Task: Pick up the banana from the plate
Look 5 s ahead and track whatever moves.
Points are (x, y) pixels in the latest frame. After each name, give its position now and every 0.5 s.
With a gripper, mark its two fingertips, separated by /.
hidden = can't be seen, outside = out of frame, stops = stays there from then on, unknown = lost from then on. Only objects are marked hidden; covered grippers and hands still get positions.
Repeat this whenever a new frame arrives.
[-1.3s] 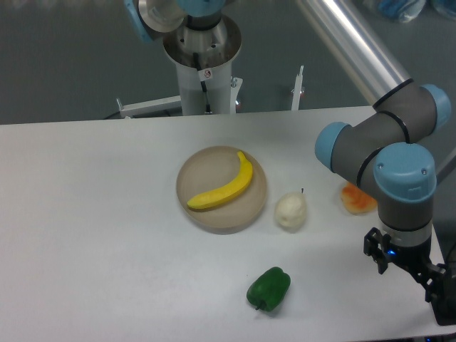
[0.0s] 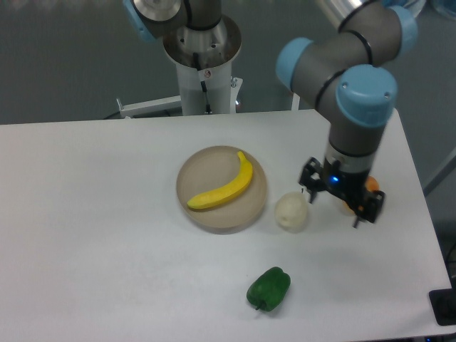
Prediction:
yellow banana: (226, 188) (226, 188) (226, 188) (226, 188) (226, 188) (231, 190) (242, 195) (253, 199) (297, 207) (319, 220) (335, 232)
gripper: (358, 223)/(317, 201) (280, 186)/(245, 168) (247, 190)/(216, 172) (243, 197)/(215, 178) (241, 198)/(214, 177) (233, 196)/(220, 186) (232, 195)/(225, 189) (260, 199)/(252, 193) (310, 204)/(301, 198) (341, 229)/(331, 222) (348, 232)/(338, 225)

